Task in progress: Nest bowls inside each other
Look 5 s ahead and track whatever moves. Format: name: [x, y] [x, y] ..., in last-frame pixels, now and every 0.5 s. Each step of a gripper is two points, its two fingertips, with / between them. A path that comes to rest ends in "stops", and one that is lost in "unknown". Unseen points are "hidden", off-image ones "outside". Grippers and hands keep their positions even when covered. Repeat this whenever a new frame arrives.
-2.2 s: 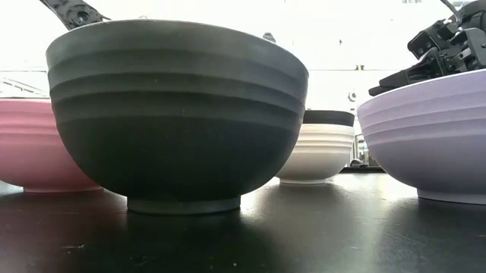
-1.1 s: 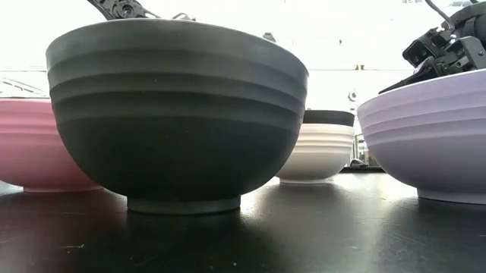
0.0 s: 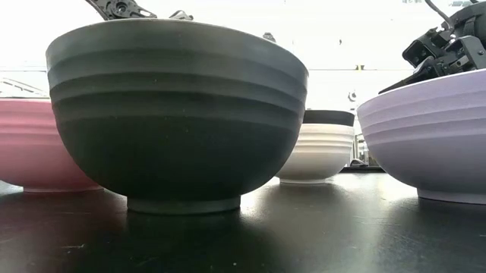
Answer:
left gripper: [209, 130]/[188, 138] [204, 133]/[184, 140] [204, 133]/[187, 140] [205, 133]/[190, 139] [203, 134]/[193, 138] [201, 134]/[194, 138] [200, 134]/[194, 137] [200, 133]/[194, 136] [200, 130]/[194, 133] [209, 93]/[203, 96] [232, 67]/[226, 70]

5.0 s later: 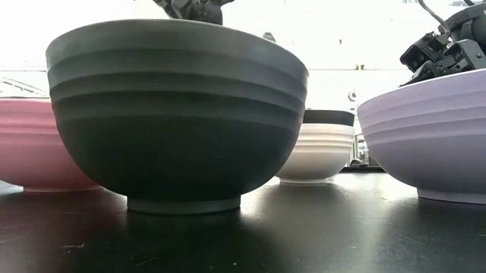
black ribbed bowl: hidden [258, 71] [283, 66] [293, 68] [303, 71] [302, 89] [301, 103] [304, 114] [309, 129] [303, 130] [300, 127]
left gripper: [232, 67]/[226, 70] [259, 55]/[252, 58] [289, 46]/[283, 49] [296, 46]/[290, 50] [304, 47]/[298, 51] [301, 66]/[296, 70] [300, 81]/[293, 84] [302, 94]/[293, 98] [309, 112]/[293, 116] [301, 116]/[282, 120] [293, 114]/[274, 119]
right gripper: [376, 108]/[384, 101] [376, 108]/[384, 101] [378, 110]/[386, 103] [380, 113]/[388, 106] [381, 116]/[390, 109] stops

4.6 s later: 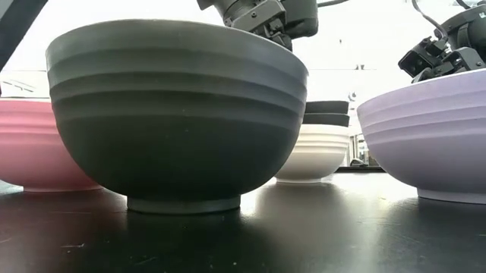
black ribbed bowl: [301, 130] [300, 126] [286, 118] [278, 110] [287, 111] [281, 118] [278, 121] stops
black ribbed bowl: [301, 140] [300, 138] [286, 130] [278, 123] [287, 125] [281, 132] [279, 135] stops
white ribbed bowl: [301, 152] [299, 152] [286, 145] [279, 139] [288, 142] [282, 148] [279, 151] stops
left gripper: [298, 117]/[279, 120] [292, 114]/[273, 118] [282, 106]/[269, 110] [274, 98]/[267, 101] [276, 96]/[269, 99] [273, 105]/[263, 108] [275, 107]/[257, 111] [248, 91]/[224, 96] [199, 66]/[175, 72] [162, 67]/[139, 73] [150, 86]/[130, 94]
right gripper: [382, 117]/[390, 111] [382, 117]/[390, 111] [382, 117]/[390, 111] [382, 117]/[390, 111] [382, 117]/[390, 111] [382, 117]/[390, 111] [382, 117]/[390, 111] [379, 113]/[388, 106] [374, 107]/[383, 99] [367, 102]/[376, 94] [365, 100]/[374, 92]

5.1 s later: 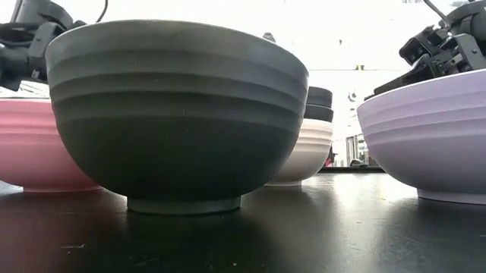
left gripper: [148, 91]/[129, 99] [133, 91]/[114, 99] [110, 76]/[91, 83] [110, 87]/[91, 95] stops
right gripper: [364, 100]/[374, 92] [361, 93]/[369, 84] [360, 90]/[368, 80] [358, 80]/[367, 70] [380, 64]/[391, 63] [402, 48]/[415, 56] [424, 32]/[439, 49] [419, 70]/[439, 77] [421, 82]/[445, 95] [429, 102]/[454, 114] [436, 112]/[461, 124]

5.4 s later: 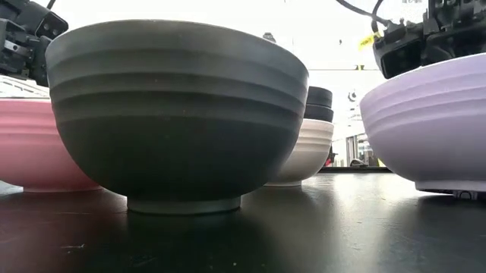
lavender ribbed bowl: [454, 124] [456, 137] [456, 137] [457, 137] [469, 118] [411, 61] [364, 30] [331, 37] [299, 43] [289, 52] [284, 61]
right gripper: [443, 121]/[465, 133] [427, 102]/[456, 114] [439, 114]/[465, 125] [452, 127]/[471, 133] [454, 124]/[462, 126] [410, 53]/[418, 56] [369, 16]/[377, 18] [334, 28]/[342, 30] [299, 40]/[307, 42] [289, 51]/[297, 52] [286, 61]/[293, 62]

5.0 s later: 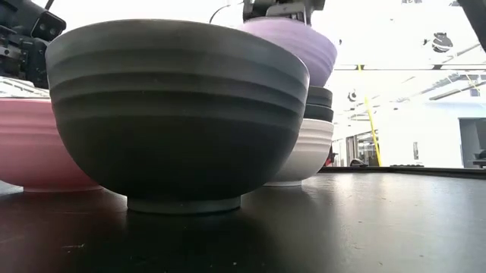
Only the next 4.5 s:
black ribbed bowl: [278, 121] [289, 116] [289, 124] [290, 128] [291, 130] [290, 127] [284, 129] [277, 131] stops
black ribbed bowl: [279, 136] [288, 132] [289, 138] [290, 141] [291, 142] [290, 139] [284, 140] [277, 142] stops
white ribbed bowl: [279, 151] [288, 148] [289, 152] [291, 154] [291, 154] [291, 152] [285, 153] [277, 154] stops
lavender ribbed bowl: [284, 61] [289, 94] [289, 107] [290, 113] [291, 114] [290, 113] [283, 114] [276, 116] [275, 120] [275, 121]
right gripper: [286, 61]/[293, 62] [289, 95]/[296, 96] [289, 103]/[305, 103] [289, 108]/[309, 106] [290, 109]/[311, 108] [292, 110]/[306, 109] [287, 110]/[297, 110] [280, 108]/[289, 108] [273, 107]/[291, 108] [271, 108]/[292, 109]

